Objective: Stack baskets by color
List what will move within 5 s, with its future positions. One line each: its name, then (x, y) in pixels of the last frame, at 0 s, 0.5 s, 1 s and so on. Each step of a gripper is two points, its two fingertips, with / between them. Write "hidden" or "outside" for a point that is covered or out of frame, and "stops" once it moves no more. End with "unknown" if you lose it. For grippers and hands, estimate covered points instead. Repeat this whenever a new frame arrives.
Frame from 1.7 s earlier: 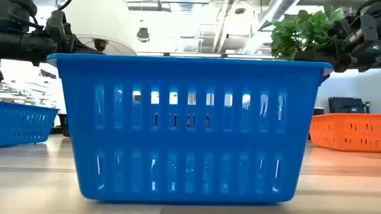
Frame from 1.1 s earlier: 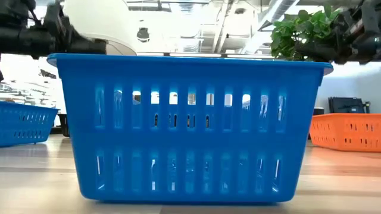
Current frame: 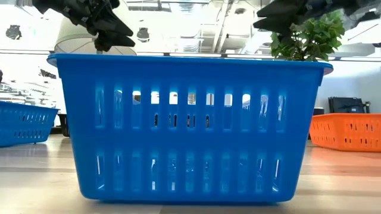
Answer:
robot's left gripper: (135, 45)/(133, 36) (140, 66)/(138, 57) (132, 73)/(130, 66) (126, 80)/(125, 74) (97, 75)/(84, 62) outside outside (74, 51)/(59, 43) (97, 38)/(93, 30) (94, 26)/(89, 17) (93, 25)/(88, 15)
robot's right gripper: (256, 14)/(252, 26) (231, 42)/(230, 55) (250, 73)/(249, 83) (322, 65)/(314, 75) (285, 49)/(276, 65) (272, 62)/(264, 75) (245, 50)/(239, 65) (162, 51)/(171, 66) (117, 81)/(130, 93) (109, 103)/(121, 114) (109, 119)/(121, 130)

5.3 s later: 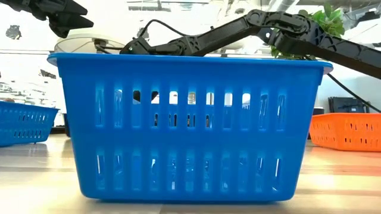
black plastic basket: (94, 124) (118, 61) (174, 60) (198, 48) (201, 76) (199, 93) (199, 96) (199, 100) (199, 108) (198, 116) (198, 127)
robot's left gripper: (93, 25)/(87, 15) (93, 25)/(88, 15) (98, 8)/outside (99, 19)/(98, 8) (99, 22)/(100, 11) (99, 22)/(100, 12) stops
robot's right gripper: (107, 125)/(114, 131) (117, 87)/(117, 87) (191, 70)/(191, 70) (212, 58)/(212, 58) (203, 82)/(203, 82) (203, 101)/(203, 101) (201, 102)/(201, 102) (203, 102)/(202, 103) (203, 102)/(201, 104) (200, 98)/(200, 100) (202, 104)/(202, 104)

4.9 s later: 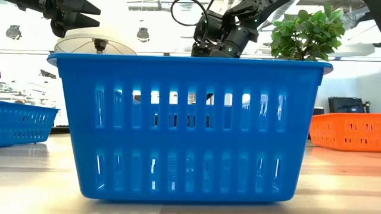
blue plastic basket: (189, 127) (189, 127) (189, 127) (189, 127) (189, 127) (189, 127) (239, 39) (259, 67) (270, 89) (277, 98) (280, 106)
robot's left gripper: (100, 24)/(101, 14) (99, 28)/(100, 18) (102, 39)/(100, 32) (90, 47)/(79, 40) (91, 43)/(79, 34) (91, 43)/(79, 34) (92, 43)/(81, 35) (101, 35)/(96, 28) (107, 31)/(107, 22) (106, 33)/(108, 24) (106, 33)/(108, 25)
robot's right gripper: (200, 102)/(200, 102) (200, 87)/(200, 87) (206, 47)/(206, 50) (199, 35)/(197, 55) (201, 88)/(199, 107) (197, 118)/(197, 125) (220, 44)/(220, 45) (253, 58)/(253, 58) (266, 78)/(266, 78) (269, 88)/(269, 88) (271, 91)/(270, 91)

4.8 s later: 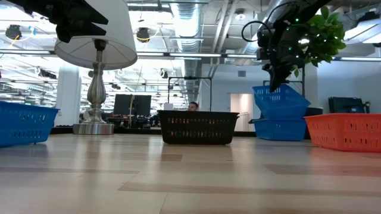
blue plastic basket: (280, 103) (281, 110) (281, 117) (281, 124) stops
robot's left gripper: (106, 33)/(108, 24) (106, 34)/(108, 25) (106, 34)/(108, 25) (106, 34)/(108, 25) (106, 33)/(107, 24) (105, 32)/(99, 22) (98, 55)/(83, 47) (101, 55)/(86, 46) (107, 54)/(97, 43) (107, 55)/(99, 44) (110, 55)/(102, 46)
robot's right gripper: (270, 91)/(270, 91) (271, 92)/(270, 92) (272, 92)/(270, 92) (272, 91)/(268, 91) (267, 81)/(263, 82) (260, 64)/(258, 70) (268, 38)/(272, 51) outside outside outside outside

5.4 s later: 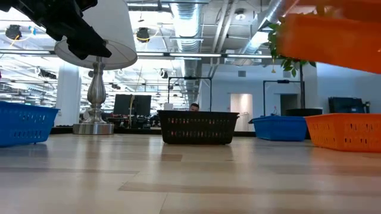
orange plastic basket: (342, 30) (208, 34) (194, 58) (198, 88) (196, 92) (196, 97) (197, 102) (199, 114) (198, 126) stops
robot's left gripper: (110, 55)/(103, 45) (110, 55)/(101, 46) (114, 54)/(111, 45) (119, 51)/(121, 40) (119, 51)/(122, 40) (119, 51)/(122, 40) (119, 51)/(122, 39) (119, 51)/(122, 40) (119, 51)/(121, 41) (119, 50)/(117, 41) (96, 65)/(83, 52)
robot's right gripper: (359, 27)/(359, 28) (227, 33)/(227, 33) (204, 51)/(204, 51) (202, 79)/(202, 79) (200, 83)/(200, 83) (197, 87)/(197, 87) (201, 92)/(201, 92) (201, 92)/(200, 92) (211, 80)/(211, 82) (249, 63)/(249, 69) (278, 47)/(276, 56)

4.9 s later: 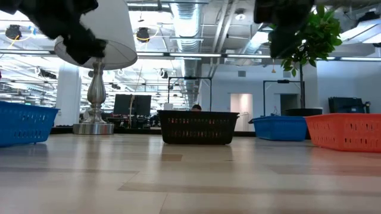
blue plastic basket: (17, 124) (17, 124) (17, 124) (19, 123) (61, 94) (142, 56) (195, 69) (249, 82) (270, 89) (270, 93) (272, 100)
robot's left gripper: (103, 56)/(93, 42) (71, 80)/(59, 75) (51, 114)/(37, 117) (43, 129)/(34, 131) (78, 109)/(78, 109) (161, 49)/(161, 49) (225, 59)/(225, 59) (260, 63)/(260, 63) (263, 78)/(263, 78) (262, 80)/(262, 80) (260, 80)/(262, 81)
robot's right gripper: (273, 50)/(272, 58) (282, 46)/(279, 55) (287, 40)/(284, 48) (293, 42)/(290, 51) (292, 40)/(289, 49) (293, 30)/(291, 38) (311, 39)/(312, 45) (318, 43)/(321, 46) stops

